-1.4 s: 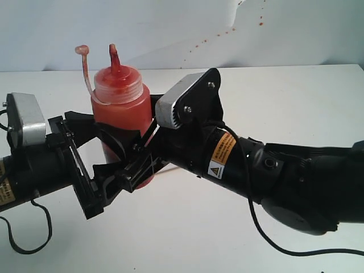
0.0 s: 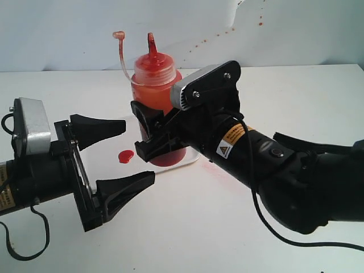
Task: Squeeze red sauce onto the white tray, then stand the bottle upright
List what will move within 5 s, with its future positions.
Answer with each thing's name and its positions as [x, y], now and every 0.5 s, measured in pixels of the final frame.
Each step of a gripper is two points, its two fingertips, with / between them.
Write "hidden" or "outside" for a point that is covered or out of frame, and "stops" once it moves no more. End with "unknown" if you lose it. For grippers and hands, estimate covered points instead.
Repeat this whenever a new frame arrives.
red sauce squeeze bottle: [160, 108] [188, 112] [216, 117] [241, 115] [247, 100] [257, 96] [261, 101] [260, 104] [261, 106] stops
robot's right gripper: [137, 104]/[172, 85] [154, 102]/[189, 85] [206, 114]/[238, 104] [232, 107]/[264, 102] [237, 86]/[268, 82] [243, 92]/[273, 88] [247, 95]/[277, 92] [247, 96]/[277, 93] [243, 95]/[281, 91] [242, 95]/[282, 90] [245, 95]/[292, 92]

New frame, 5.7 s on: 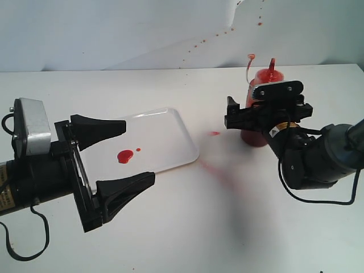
robot's left gripper: [128, 127]/[155, 176] [128, 127]/[155, 176] [128, 127]/[155, 176] [128, 126]/[155, 176] [129, 123]/[156, 173] [130, 123]/[156, 170] [130, 123]/[156, 170] [129, 121]/[155, 166] [108, 96]/[142, 124] [78, 56]/[81, 57] [19, 9]/[19, 9]
robot's right gripper: [231, 102]/[277, 94] [234, 89]/[282, 86] [234, 75]/[284, 71] [236, 47]/[291, 40] [278, 1]/outside outside outside outside stops

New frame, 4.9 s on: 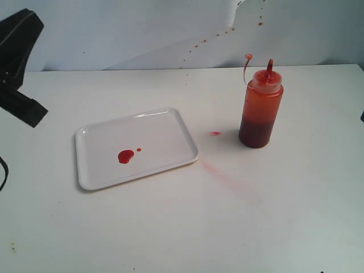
robot's left gripper: [32, 14]/[32, 14] [4, 10]/[4, 10] [6, 15]/[6, 15] [6, 15]/[6, 15] [6, 14]/[6, 14] outside outside outside outside outside outside

